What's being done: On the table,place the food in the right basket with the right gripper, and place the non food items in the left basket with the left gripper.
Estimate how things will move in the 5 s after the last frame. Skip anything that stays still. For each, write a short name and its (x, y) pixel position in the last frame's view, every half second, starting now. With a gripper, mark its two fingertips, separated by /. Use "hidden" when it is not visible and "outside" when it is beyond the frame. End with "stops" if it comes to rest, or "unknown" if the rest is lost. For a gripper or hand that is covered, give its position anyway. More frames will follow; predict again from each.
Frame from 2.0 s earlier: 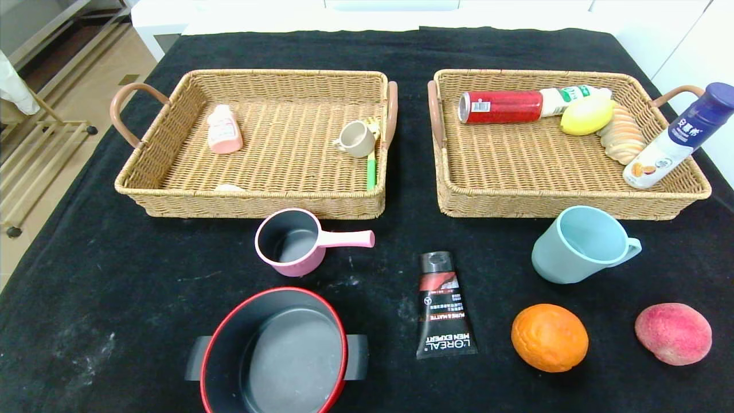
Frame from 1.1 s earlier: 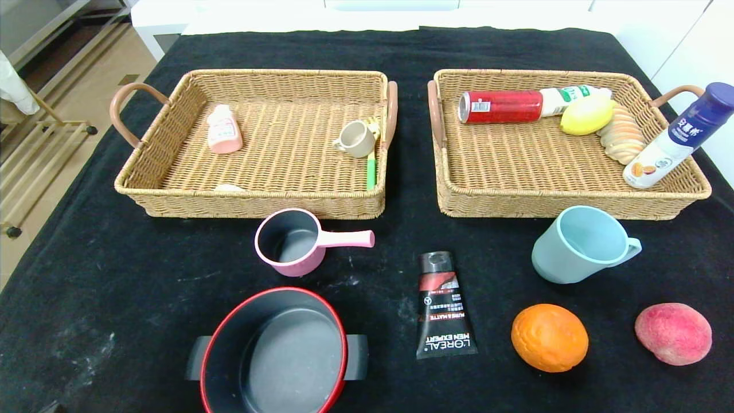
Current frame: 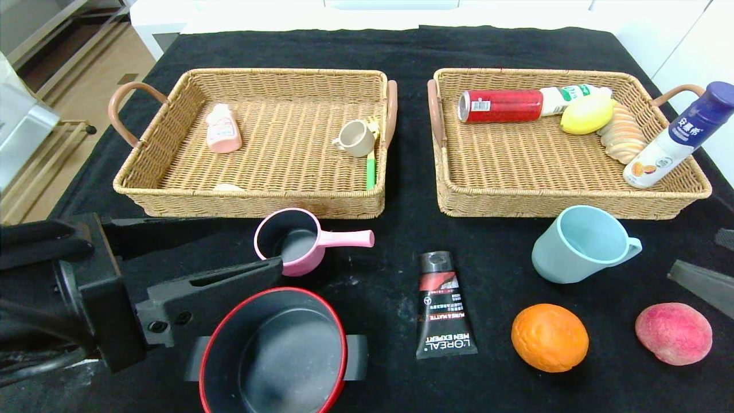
pink peach: (673, 334) (673, 334) (673, 334) (673, 334) (673, 334) (673, 334) (673, 334) (673, 334) (673, 334) (685, 331) (723, 304)
robot's left gripper: (220, 225)/(272, 267) (222, 231)/(274, 270) (217, 228)/(271, 265) (215, 229)/(269, 267) (210, 229)/(263, 270) (206, 228)/(258, 269) (202, 226)/(254, 268) (199, 224)/(251, 267) (200, 225)/(252, 270) (198, 225)/(250, 271) (193, 226)/(245, 274)
robot's right gripper: (680, 268)/(723, 237) (660, 270)/(708, 241) (682, 286)/outside (702, 305)/outside (670, 315)/outside (642, 315)/(714, 323) (628, 324)/(699, 334) (635, 327)/(683, 333) (634, 328)/(682, 335) (644, 323)/(692, 330) (682, 296)/(733, 301)

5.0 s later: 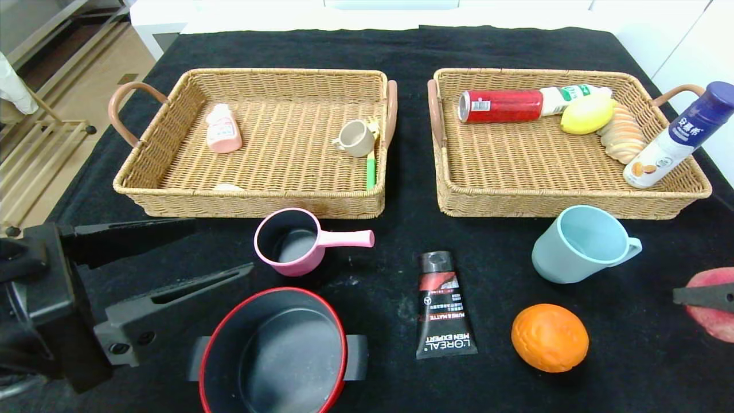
pink peach: (723, 304) (710, 230) (657, 174) (609, 136) (576, 132) (571, 140) (557, 144) (533, 131) (533, 136) (532, 141) (532, 143)
robot's right gripper: (682, 296)/(733, 301) (671, 224)/(718, 228) (614, 154)/(658, 160) (574, 121)/(614, 128) (552, 125)/(589, 131) (550, 130)/(587, 136) (545, 128)/(592, 135) (549, 121)/(603, 127) (586, 133)/(657, 136) (607, 179)/(687, 195) (577, 267)/(661, 274)

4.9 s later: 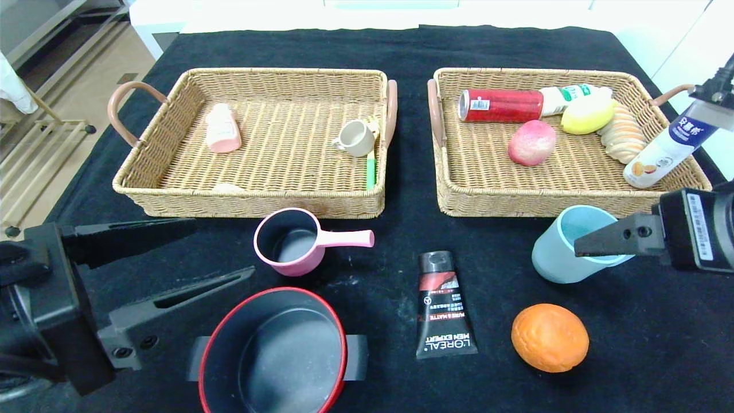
orange: (549, 337) (549, 337) (549, 337) (549, 337) (549, 337) (549, 337) (549, 338) (548, 338) (555, 331) (581, 312) (598, 239)
robot's right gripper: (581, 245)/(664, 255) (571, 307)/(658, 312) (538, 314)/(624, 320) (521, 316)/(603, 323) (510, 321)/(588, 329) (506, 327)/(584, 334) (514, 329)/(572, 335) (515, 331)/(569, 335) (521, 325)/(576, 329) (546, 312)/(604, 311) (564, 241)/(624, 239)

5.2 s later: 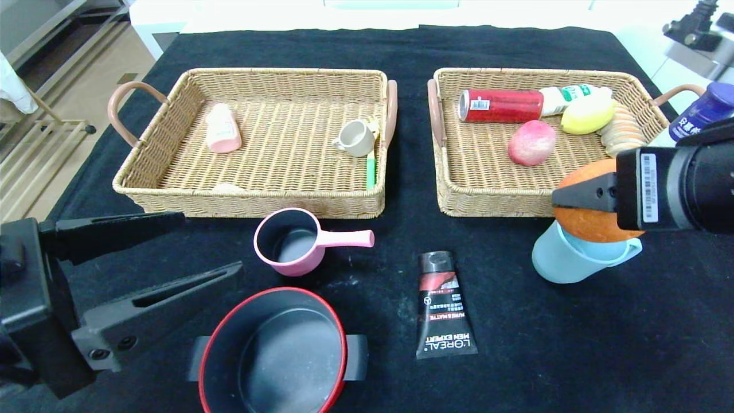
orange: (601, 201) (560, 131) (524, 112) (514, 117) (505, 121) (495, 125) stops
robot's right gripper: (563, 200)/(624, 200) (533, 126)/(587, 125) (504, 106)/(550, 107) (488, 117)/(530, 118) (480, 121)/(530, 122) (478, 121)/(536, 121) (494, 133)/(560, 129) (521, 163)/(595, 149) (515, 214)/(592, 195) (435, 246)/(515, 233) (416, 262)/(487, 252)

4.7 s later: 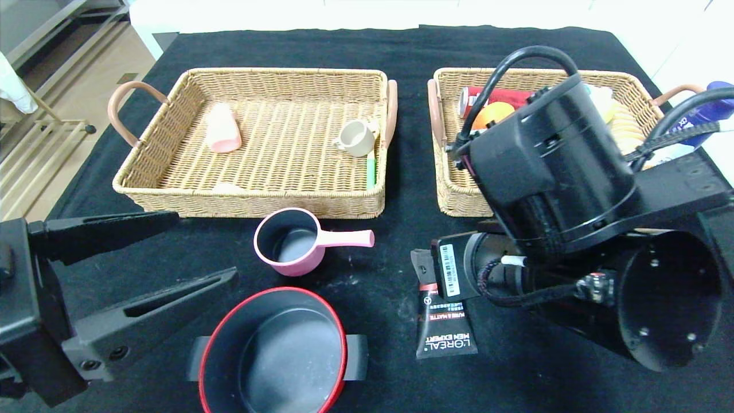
black L'Oreal tube: (443, 307) (443, 307) (443, 307) (444, 307) (445, 299) (439, 271) (433, 244) (398, 189) (343, 116) (337, 104) (338, 119)
robot's left gripper: (176, 220)/(228, 278) (173, 218)/(225, 277) (172, 217)/(223, 277) (172, 217)/(224, 277) (171, 217)/(222, 277) (170, 216)/(221, 277) (170, 217)/(222, 277) (169, 216)/(221, 276) (166, 213)/(217, 274) stops
robot's right gripper: (420, 254)/(497, 240) (413, 267)/(483, 258) (406, 276)/(474, 265) (420, 277)/(462, 270) (424, 277)/(456, 272) (422, 279)/(455, 273) (418, 241)/(455, 235) (377, 153)/(416, 151) (322, 76)/(363, 82) (319, 67)/(355, 72) (321, 86)/(355, 89)

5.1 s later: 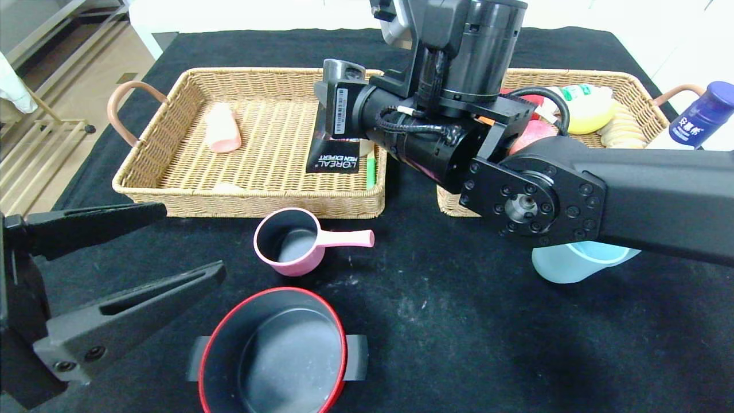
black L'Oreal tube: (338, 120) (342, 127) (341, 155) (335, 162) stops
robot's right gripper: (321, 87)/(355, 90) (325, 95)/(358, 96) (318, 97)/(367, 98) (314, 100)/(376, 99) (367, 134)/(436, 120) (472, 185)/(548, 163) (522, 210)/(602, 197) (509, 237)/(588, 227) (510, 238)/(586, 230) (508, 240)/(582, 236) (516, 243)/(564, 241)

